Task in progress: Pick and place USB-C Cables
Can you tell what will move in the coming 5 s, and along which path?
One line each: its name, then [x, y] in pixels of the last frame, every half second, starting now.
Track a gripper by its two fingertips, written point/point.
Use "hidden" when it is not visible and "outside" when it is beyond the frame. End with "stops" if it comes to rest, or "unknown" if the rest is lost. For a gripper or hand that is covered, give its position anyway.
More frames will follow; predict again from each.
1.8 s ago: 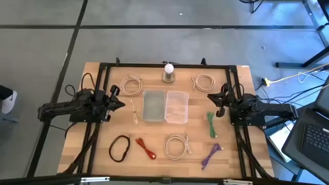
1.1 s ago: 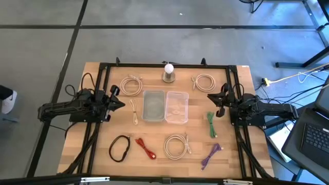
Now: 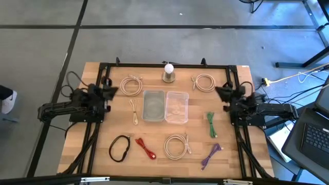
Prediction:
coiled white cable: [205, 83] [205, 83] [205, 83] [205, 83] [205, 83] [205, 83] [205, 83] [205, 83] [209, 84] [216, 82] [220, 78]
robot's left gripper: [118, 87]/[118, 87] [104, 72]/[104, 72] [104, 66]/[103, 67] [124, 65]/[125, 66] [120, 65]/[120, 66] [122, 64]/[123, 65] [126, 67]/[127, 68] stops
robot's right gripper: [217, 87]/[217, 86] [233, 80]/[232, 79] [243, 72]/[243, 71] [217, 76]/[218, 74] [215, 82]/[216, 81] [208, 79]/[209, 78] [204, 84]/[206, 78] [204, 89]/[207, 83] [207, 94]/[210, 90] [212, 87]/[212, 87] [216, 83]/[216, 83]

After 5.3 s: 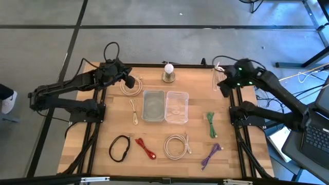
coiled white cable: [219, 77] [221, 71] [232, 62] [195, 79] [191, 86] [187, 92] [180, 98] [179, 97] [180, 94] [180, 93] [178, 95]
robot's left gripper: [132, 68]/[132, 68] [137, 75]/[137, 75] [133, 80]/[133, 80] [133, 81]/[133, 81] [133, 79]/[133, 79] [131, 77]/[131, 77] [132, 76]/[132, 76] [132, 76]/[132, 76] [132, 75]/[132, 75] [133, 75]/[133, 75] [134, 77]/[134, 77]
robot's right gripper: [217, 85]/[218, 85] [226, 77]/[226, 77] [243, 67]/[243, 66] [207, 92]/[206, 91] [200, 109]/[200, 109] [187, 105]/[187, 104] [180, 110]/[180, 109] [180, 110]/[180, 110] [181, 100]/[181, 100] [175, 107]/[175, 106] [182, 104]/[182, 103]

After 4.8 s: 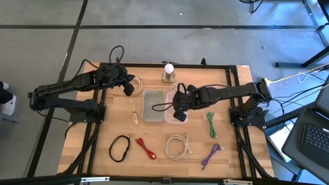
coiled white cable: [179, 94] [176, 98] [176, 91] [171, 96] [170, 98] [171, 99] stops
robot's left gripper: [134, 77]/[134, 77] [134, 76]/[134, 76] [134, 76]/[134, 76] [134, 75]/[134, 76] [134, 75]/[134, 75] [135, 76]/[135, 76] [134, 76]/[135, 76] [135, 76]/[135, 76] [129, 87]/[129, 87] [124, 93]/[124, 97] [129, 92]/[128, 97]
robot's right gripper: [180, 104]/[180, 103] [177, 107]/[177, 107] [174, 104]/[175, 104] [170, 107]/[170, 107] [169, 108]/[169, 108] [169, 106]/[170, 103] [170, 104]/[173, 97] [182, 122]/[182, 117] [190, 128]/[190, 122] [191, 121]/[192, 114] [193, 119]/[194, 113]

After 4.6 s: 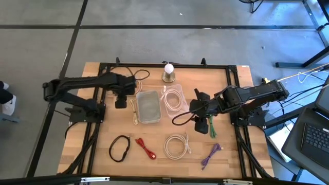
coiled white cable: [131, 86] [131, 85] [131, 85] [130, 84] [129, 83] [129, 76] [130, 62] [145, 62] [159, 68] [163, 69] [167, 70]
robot's left gripper: [124, 93]/[124, 98] [129, 91]/[129, 96] [125, 94]/[126, 99] [125, 93]/[125, 96] [124, 92]/[124, 92] [122, 82]/[122, 82] [124, 71]/[124, 71] [134, 75]/[134, 75] [147, 80]/[147, 80] [150, 81]/[150, 81] [156, 83]/[156, 84]
robot's right gripper: [191, 120]/[192, 114] [194, 119]/[195, 113] [196, 117]/[197, 111] [195, 115]/[196, 109] [195, 114]/[196, 108] [194, 113]/[195, 107] [187, 112]/[189, 105] [176, 98]/[177, 91] [173, 95]/[174, 87] [172, 92]/[173, 85] [172, 92]/[172, 84]

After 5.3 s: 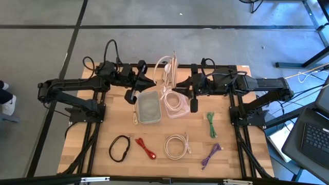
coiled white cable: [168, 71] [170, 68] [172, 80] [174, 92] [174, 95] [175, 96] [176, 97] stops
robot's left gripper: [156, 84]/[156, 84] [157, 80]/[155, 86] [152, 71]/[151, 79] [153, 67]/[152, 75] [153, 68]/[152, 75] [152, 67]/[151, 74] [152, 65]/[152, 73] [153, 66]/[152, 73] [153, 68]/[153, 75] [155, 82]/[154, 88] [133, 100]/[134, 103]
robot's right gripper: [172, 89]/[172, 87] [173, 85]/[173, 84] [185, 99]/[185, 98] [182, 109]/[182, 108] [176, 107]/[177, 106] [176, 103]/[176, 103] [173, 107]/[173, 106] [171, 106]/[173, 103] [175, 102]/[177, 98] [188, 110]/[189, 107] [196, 103]/[196, 103]

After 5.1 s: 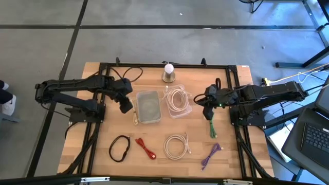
grey translucent plastic tray: [149, 107] [149, 107] [151, 107] [154, 106] [155, 105] [155, 105] [155, 105] [155, 106] [155, 106] stops
robot's left gripper: [128, 101]/[129, 104] [128, 102]/[128, 102] [138, 100]/[138, 100] [146, 96]/[146, 96] [138, 102]/[138, 102] [135, 107]/[135, 107] [136, 107]/[136, 107] [143, 105]/[143, 105] [138, 109]/[138, 109] [146, 110]/[146, 110] [136, 107]/[136, 107]
robot's right gripper: [196, 103]/[196, 103] [195, 101]/[195, 101] [194, 101]/[194, 101] [194, 101]/[194, 101] [208, 104]/[208, 104] [202, 114]/[202, 114] [198, 109]/[198, 109] [193, 112]/[193, 112] [192, 112]/[192, 112] [192, 112]/[192, 112] [196, 112]/[196, 112]

